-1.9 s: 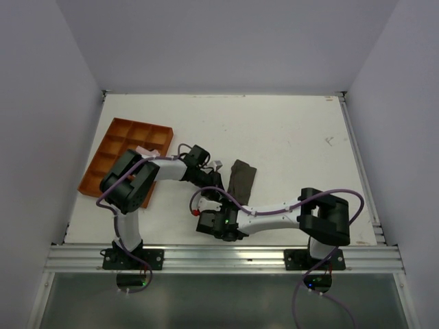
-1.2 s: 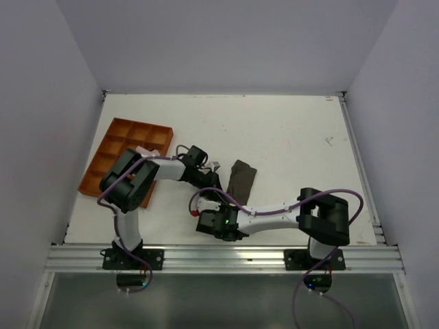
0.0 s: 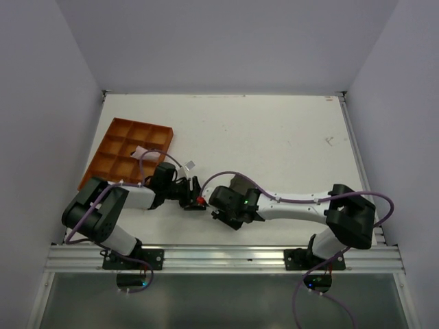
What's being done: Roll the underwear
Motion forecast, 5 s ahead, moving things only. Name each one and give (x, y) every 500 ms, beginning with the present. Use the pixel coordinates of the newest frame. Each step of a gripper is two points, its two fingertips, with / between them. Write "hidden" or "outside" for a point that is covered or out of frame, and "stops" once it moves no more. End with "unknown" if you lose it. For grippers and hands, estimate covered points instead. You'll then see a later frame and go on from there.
robot's left gripper: (206, 207)/(212, 204) (210, 204)/(213, 204) (211, 203)/(214, 203) (219, 206)/(223, 208) (222, 207)/(224, 210) (224, 209)/(225, 211) (227, 209)/(227, 209) stops
robot's right gripper: (230, 223)/(232, 221) (227, 222)/(228, 220) (233, 222)/(234, 221) (232, 226)/(233, 224) (231, 225)/(232, 224) (230, 226)/(232, 224) (231, 223)/(234, 220) (236, 212)/(238, 209) (234, 218)/(241, 211) (230, 222)/(237, 213) (230, 227)/(236, 217)

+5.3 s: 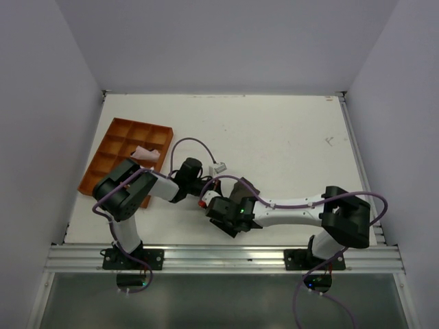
dark olive underwear: (240, 204) (240, 204) (240, 204) (240, 206) (241, 209) (243, 209) (245, 208) (248, 207) (248, 206) (249, 207) (240, 208)
robot's left gripper: (229, 208)/(229, 208) (229, 207)/(229, 208) (223, 198)/(228, 201) (215, 190)/(219, 191) (215, 200)/(218, 202) (219, 202)/(222, 204) (222, 197)/(226, 200) (226, 197)/(229, 201) (231, 198)/(232, 202) (231, 196)/(233, 199) (221, 164)/(223, 168)
robot's right gripper: (231, 228)/(237, 218) (234, 223)/(235, 220) (233, 224)/(233, 223) (231, 225)/(232, 224) (231, 222)/(232, 222) (232, 217)/(233, 217) (236, 215)/(236, 215) (237, 212)/(237, 212) (237, 211)/(237, 211) (237, 212)/(237, 212) (230, 214)/(231, 214)

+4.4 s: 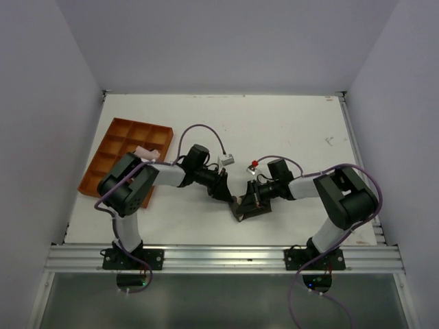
dark olive underwear: (250, 207) (241, 207) (238, 208) (238, 208) (241, 209) (244, 208) (246, 206) stops
robot's left gripper: (232, 198)/(233, 201) (221, 160)/(223, 165) (220, 187)/(219, 195) (227, 196)/(224, 206) (230, 209)/(229, 212) (237, 207)/(237, 207) (240, 207)/(240, 207) stops
robot's right gripper: (237, 212)/(238, 212) (232, 213)/(232, 213) (228, 216)/(228, 216) (228, 217)/(229, 217) (229, 219)/(230, 218) (238, 213)/(240, 213) (242, 210)/(249, 209) (243, 217)/(254, 213) (242, 215)/(255, 210) (240, 216)/(253, 208) (240, 218)/(251, 209)

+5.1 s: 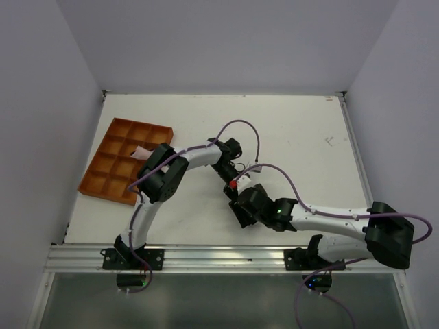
dark olive underwear: (248, 205) (248, 205) (247, 205) (245, 207) (247, 204) (245, 204) (240, 207) (237, 209) (235, 209) (233, 207) (231, 204)
robot's left gripper: (243, 208)/(243, 208) (243, 208)/(243, 208) (241, 203)/(242, 204) (225, 176)/(227, 178) (220, 185)/(221, 188) (223, 188)/(225, 191) (224, 198)/(225, 201) (227, 203)/(227, 207) (222, 197)/(224, 202) (220, 199)/(222, 205) (223, 205)/(223, 205)
robot's right gripper: (238, 216)/(249, 208) (240, 214)/(244, 212) (238, 213)/(242, 211) (234, 214)/(237, 213) (241, 209)/(243, 209) (237, 209)/(238, 209) (233, 215)/(235, 215) (232, 217)/(233, 217) (233, 217)/(234, 217) (232, 214)/(233, 214) (233, 209)/(235, 209)

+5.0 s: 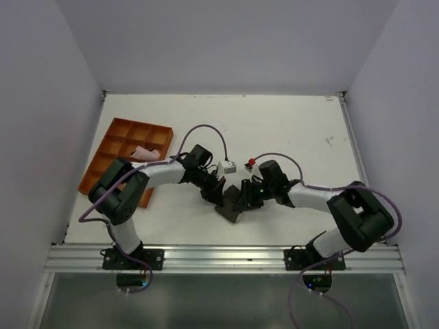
robot's left gripper: (223, 205)/(223, 205) (224, 204)/(224, 204) (224, 204)/(224, 204) (224, 204)/(224, 204) (222, 201)/(224, 203) (220, 189)/(222, 192) (207, 175)/(210, 177) (207, 188)/(210, 192) (214, 198)/(215, 202) (218, 199)/(220, 203) (220, 182)/(221, 186)
robot's right gripper: (233, 209)/(236, 209) (236, 205)/(246, 201) (220, 218)/(232, 206) (225, 222)/(234, 208) (230, 216)/(233, 211) (227, 213)/(230, 210) (222, 214)/(225, 212) (225, 215)/(227, 215) stops

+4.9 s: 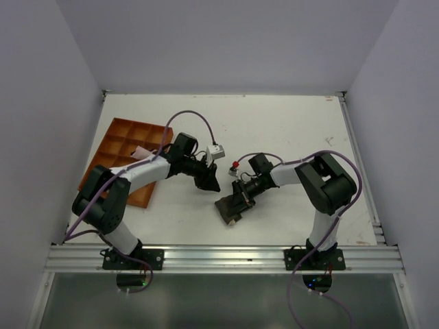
dark olive underwear: (233, 208) (232, 210) (232, 212) (232, 212) (232, 213) (231, 214) (230, 214) (230, 214) (229, 215) stops
robot's left gripper: (219, 186)/(220, 189) (217, 196)/(217, 200) (221, 201)/(219, 206) (224, 199)/(221, 207) (228, 206)/(224, 212) (227, 210)/(227, 211) (228, 210)/(228, 211) (231, 209)/(230, 209) (231, 209)/(231, 209) (231, 208)/(231, 208) (231, 191)/(231, 193)
robot's right gripper: (228, 215)/(229, 216) (228, 216)/(229, 216) (228, 218)/(229, 219) (229, 218)/(230, 219) (229, 219)/(230, 220) (232, 217)/(237, 218) (232, 218)/(240, 216) (233, 217)/(243, 214) (231, 218)/(239, 217) (231, 219)/(231, 219) (230, 217)/(230, 217)

